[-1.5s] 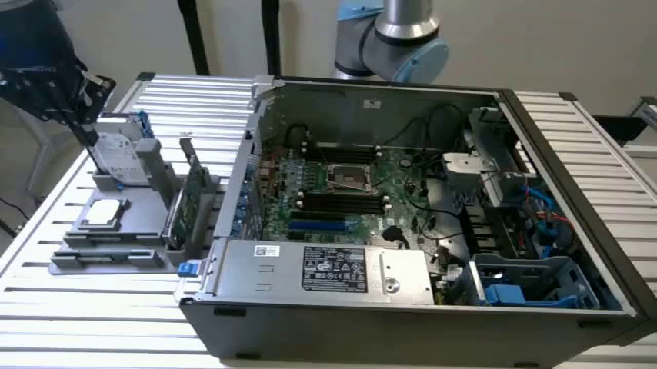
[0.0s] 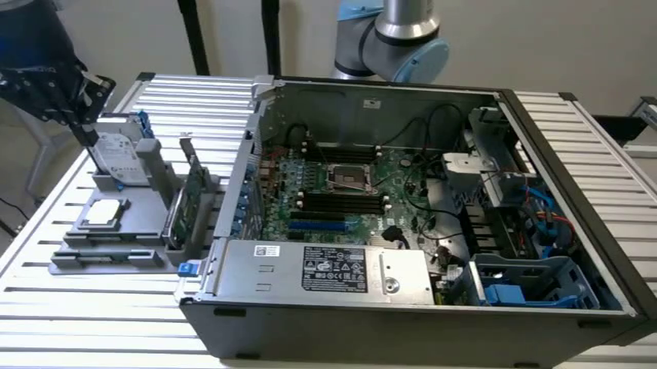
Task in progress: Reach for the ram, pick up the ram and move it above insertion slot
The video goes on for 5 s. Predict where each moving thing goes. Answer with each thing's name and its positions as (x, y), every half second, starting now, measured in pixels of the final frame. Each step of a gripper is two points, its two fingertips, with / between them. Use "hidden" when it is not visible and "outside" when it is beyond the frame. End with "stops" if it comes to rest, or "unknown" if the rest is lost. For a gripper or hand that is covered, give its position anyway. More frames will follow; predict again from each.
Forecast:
gripper: (95, 141)/(95, 141) (96, 147)/(95, 147) (94, 157)/(94, 157) (91, 166)/(91, 166) (86, 177)/(85, 177) (81, 182)/(81, 182) stops

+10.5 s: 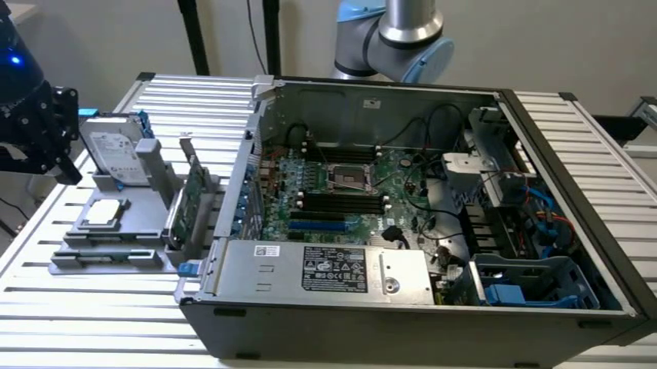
gripper: (82, 184)/(82, 184) (82, 184)/(82, 184) (82, 184)/(82, 184) (83, 183)/(81, 186) (85, 178)/(79, 194) (88, 180)/(79, 202) (90, 186)/(82, 208) (93, 191)/(85, 213) (95, 196)/(87, 218) (98, 201)/(90, 223) (100, 206)/(92, 228)

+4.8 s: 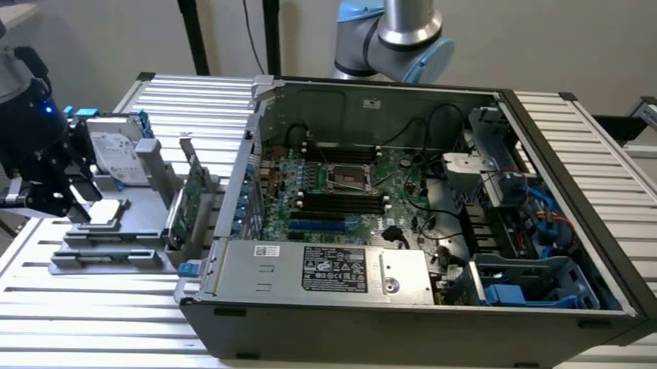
gripper: (99, 204)/(91, 226) (101, 209)/(93, 231) (102, 214)/(94, 236) (103, 219)/(95, 241) (105, 224)/(97, 246) (106, 229)/(98, 251) (108, 233)/(100, 255) (110, 238)/(102, 260) (112, 242)/(104, 263) (114, 246)/(106, 267) (115, 249)/(108, 271)

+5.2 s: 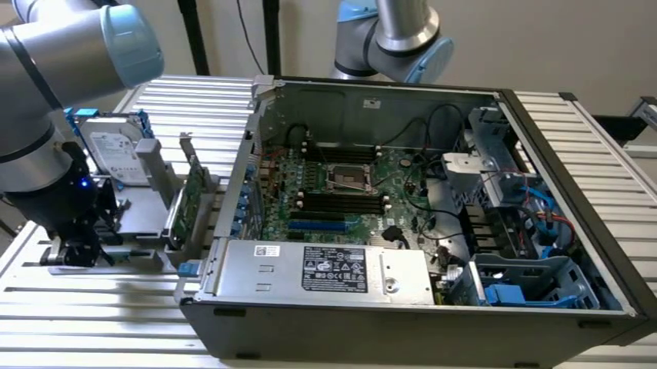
green RAM stick: (105, 257) (105, 257) (105, 257) (105, 257) (105, 257) (104, 256) (103, 254) (98, 249) (91, 241) (84, 231) (80, 220)
gripper: (115, 250)/(108, 272) (115, 253)/(109, 271) (114, 259)/(112, 267) (113, 262)/(112, 264) (113, 262)/(113, 264) (113, 262)/(113, 264) (111, 259)/(111, 262) (108, 254)/(107, 257) (103, 246)/(102, 248) (97, 236)/(96, 239) (94, 225)/(93, 228)

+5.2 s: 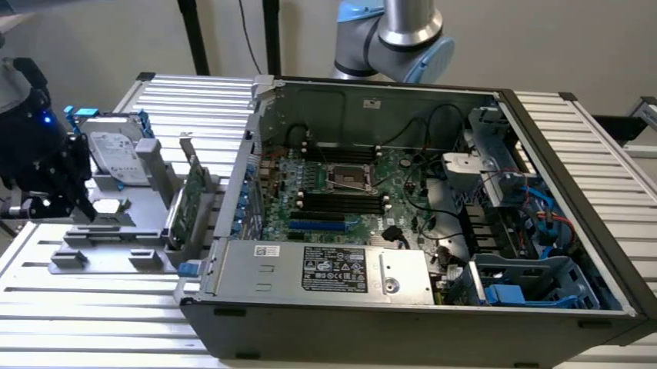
green RAM stick: (78, 216) (77, 205) (79, 194) (84, 185) (89, 176) (94, 169) (100, 162) (107, 155) (114, 148) (123, 142) (130, 138)
gripper: (95, 220)/(94, 223) (96, 207)/(95, 210) (98, 193)/(96, 195) (103, 185)/(102, 187) (111, 177)/(110, 180) (118, 169)/(117, 172) (125, 162)/(124, 164) (132, 155)/(131, 157) (140, 148)/(140, 150) (150, 143)/(149, 145) (160, 138)/(159, 140)

